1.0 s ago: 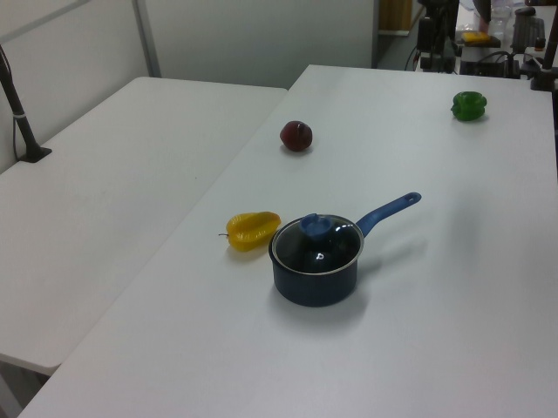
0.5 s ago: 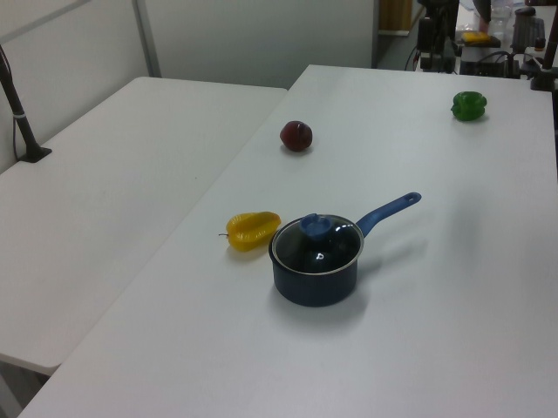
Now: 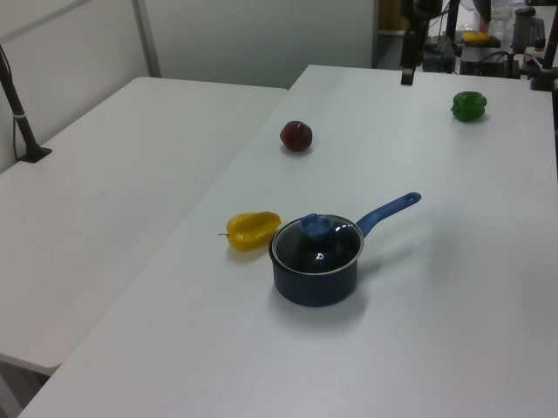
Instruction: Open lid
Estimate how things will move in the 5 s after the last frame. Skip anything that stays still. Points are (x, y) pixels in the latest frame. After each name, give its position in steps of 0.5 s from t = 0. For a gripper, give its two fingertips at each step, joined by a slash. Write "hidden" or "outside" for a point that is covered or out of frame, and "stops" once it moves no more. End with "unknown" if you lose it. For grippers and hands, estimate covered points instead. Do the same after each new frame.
glass lid with blue knob: (317, 242) (317, 242) (317, 242) (317, 242) (317, 242) (317, 242) (317, 242) (317, 241) (319, 229) (326, 195) (352, 145)
black robot gripper: (406, 84)/(417, 65) (362, 147)/(372, 124) (330, 208)/(343, 180) (315, 229)/(330, 203) (312, 234)/(326, 210) (313, 238)/(324, 217) (313, 237)/(320, 223) (312, 234)/(318, 224) (314, 222)/(320, 211) (319, 187)/(326, 178) (343, 136)/(358, 131)

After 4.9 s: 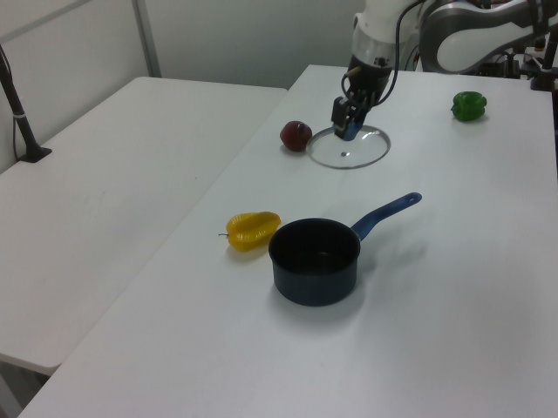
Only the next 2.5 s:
glass lid with blue knob: (349, 145) (367, 145) (366, 162) (366, 173) stops
black robot gripper: (340, 136)/(355, 131) (360, 137)/(376, 132) (361, 155)/(376, 149) (361, 165)/(376, 160) (358, 163)/(379, 153) (352, 137)/(377, 121)

